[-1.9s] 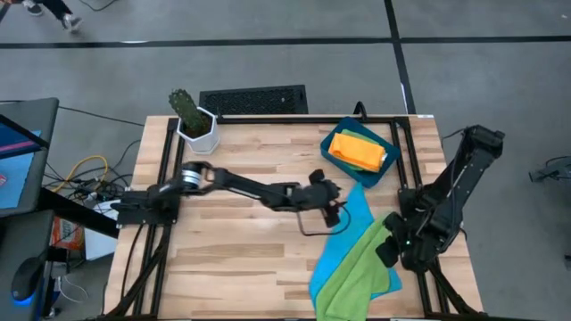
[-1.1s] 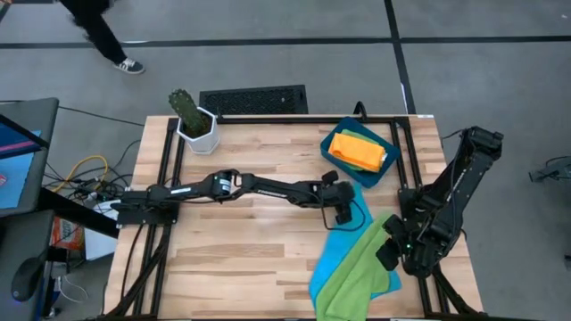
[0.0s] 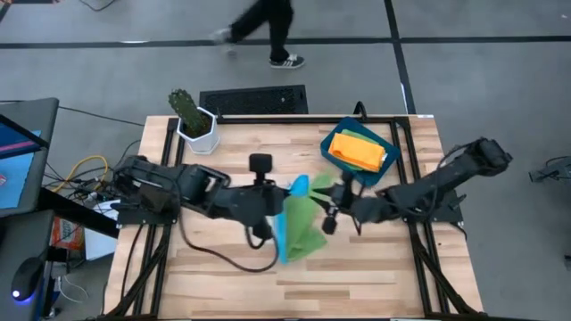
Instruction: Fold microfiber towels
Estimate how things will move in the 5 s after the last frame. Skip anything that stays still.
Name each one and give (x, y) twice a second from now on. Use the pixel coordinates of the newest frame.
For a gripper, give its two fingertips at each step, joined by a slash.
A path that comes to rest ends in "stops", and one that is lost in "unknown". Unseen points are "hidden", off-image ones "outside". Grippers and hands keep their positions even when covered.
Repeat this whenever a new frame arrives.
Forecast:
blue microfiber towel: (288, 218) (271, 197) (268, 180) (267, 187) (267, 186) (276, 180) (285, 173) (292, 167) (274, 136) (272, 146) (277, 172)
robot's left gripper: (289, 191)/(289, 191) (267, 179)/(267, 179) (266, 166)/(266, 166) (265, 169)/(265, 169) (265, 168)/(265, 168) (265, 168)/(265, 168) (253, 155)/(253, 155) (245, 147)/(245, 147) (227, 116)/(227, 116) (209, 128)/(210, 128) (242, 216)/(242, 216)
robot's right gripper: (311, 197)/(313, 190) (292, 205)/(293, 195) (289, 206)/(292, 196) (284, 203)/(288, 190) (283, 210)/(286, 197) (281, 211)/(284, 199) (300, 189)/(300, 189) (327, 150)/(328, 149) (325, 124)/(325, 124) (312, 140)/(312, 140) (324, 207)/(324, 207)

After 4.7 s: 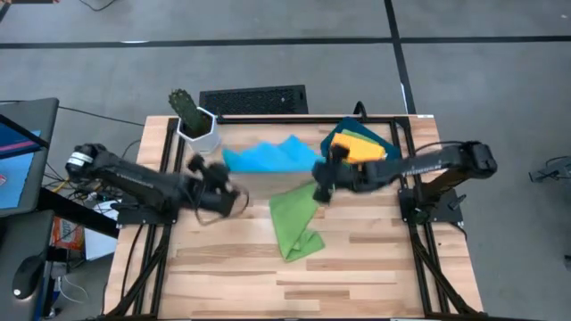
blue microfiber towel: (274, 158) (278, 179) (282, 201) (284, 210) (284, 210) (284, 210) (282, 204) (278, 193) (275, 194) (294, 213) (310, 220)
green microfiber towel: (298, 218) (298, 219) (299, 220) (299, 220) (299, 220) (299, 221) (300, 221) (300, 221) (304, 224) (327, 242) (359, 262)
robot's left gripper: (227, 164)/(227, 164) (244, 230)/(245, 230) (239, 241)/(243, 248) (236, 221)/(239, 231) (248, 220)/(247, 230) (249, 226)/(247, 235) (248, 231)/(248, 232) (232, 196)/(232, 196) (224, 181)/(224, 181) (252, 214)/(252, 214) (262, 207)/(262, 207)
robot's right gripper: (316, 167)/(316, 167) (326, 218)/(326, 218) (329, 231)/(330, 231) (329, 233)/(330, 232) (329, 233)/(329, 233) (330, 235)/(330, 234) (330, 234)/(330, 234) (311, 196)/(311, 195) (282, 203)/(282, 203) (318, 240)/(318, 240) (330, 219)/(330, 219)

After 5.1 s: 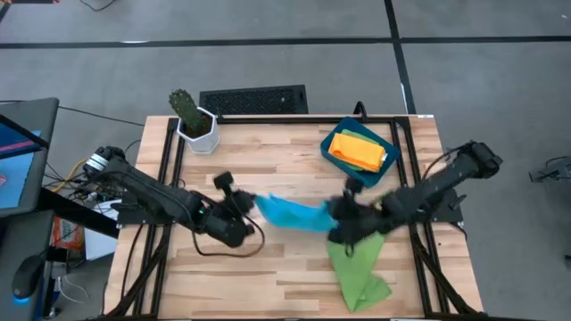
blue microfiber towel: (299, 215) (270, 158) (269, 161) (276, 186) (277, 199) (277, 197) (277, 195) stops
robot's left gripper: (256, 195)/(256, 195) (211, 128)/(211, 128) (209, 158)/(209, 158) (217, 225)/(217, 225) (222, 203)/(222, 203) (222, 191)/(222, 191) (223, 188)/(223, 188) (223, 183)/(223, 183) (225, 185)/(226, 187) (240, 185)/(243, 190) (240, 191)/(240, 191)
robot's right gripper: (325, 203)/(325, 203) (314, 131)/(314, 131) (311, 165)/(312, 165) (317, 230)/(317, 230) (319, 203)/(319, 202) (319, 194)/(319, 193) (320, 197)/(321, 196) (321, 192)/(321, 190) (319, 190)/(320, 186) (313, 191)/(315, 186) (322, 188)/(323, 186)

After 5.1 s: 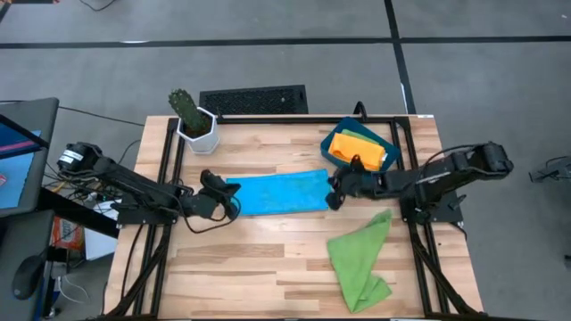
robot's left gripper: (240, 185)/(241, 186) (235, 170)/(241, 177) (233, 169)/(239, 176) (233, 169)/(239, 176) (230, 177)/(236, 184) (221, 177)/(228, 184) (224, 179)/(228, 184) (231, 181)/(231, 181) (232, 180)/(232, 180) (234, 178)/(234, 178) (220, 177)/(220, 177)

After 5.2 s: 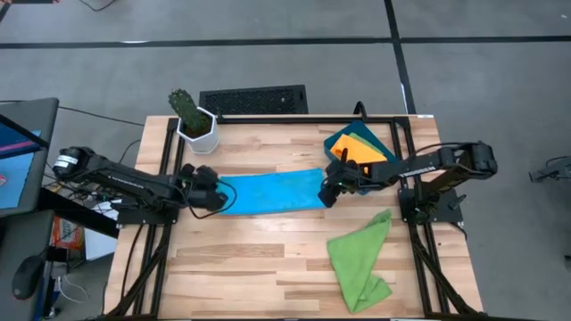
robot's left gripper: (218, 179)/(218, 179) (217, 181)/(217, 181) (217, 182)/(217, 182) (218, 190)/(218, 190) (219, 201)/(219, 201) (222, 198)/(222, 198) (224, 207)/(224, 207) (224, 210)/(224, 210) (224, 210)/(224, 210) (225, 206)/(225, 206) (223, 199)/(223, 199)
robot's right gripper: (323, 185)/(328, 180) (317, 179)/(323, 174) (315, 180)/(320, 175) (316, 195)/(319, 191) (314, 216)/(315, 213) (319, 202)/(322, 197) (317, 193)/(322, 183) (317, 198)/(320, 190) (320, 197)/(321, 195) (323, 190)/(323, 189) (324, 188)/(325, 187)

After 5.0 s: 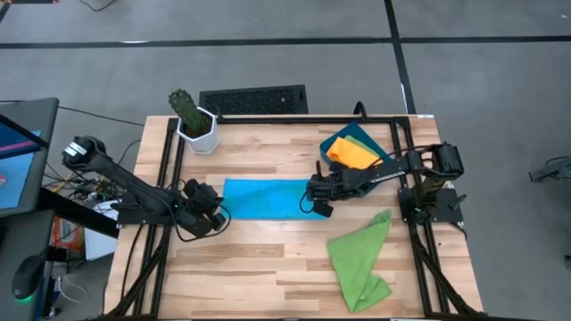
blue microfiber towel: (274, 199) (278, 198) (279, 197) (279, 197) (280, 198) (276, 206) (270, 214) stops
robot's left gripper: (223, 199)/(223, 199) (223, 191)/(223, 191) (222, 184)/(227, 189) (241, 190)/(244, 194) (244, 206)/(244, 206) (238, 222)/(238, 222) (235, 229)/(235, 229) (238, 224)/(238, 224) (247, 236)/(247, 236) (249, 240)/(249, 241) (248, 241)/(248, 241)
robot's right gripper: (324, 188)/(325, 187) (327, 186)/(328, 184) (328, 185)/(330, 180) (320, 183)/(325, 174) (322, 200)/(323, 199) (313, 216)/(314, 215) (300, 217)/(301, 216) (292, 221)/(292, 221) (293, 226)/(293, 225) (281, 226)/(282, 226) (270, 235)/(270, 235)

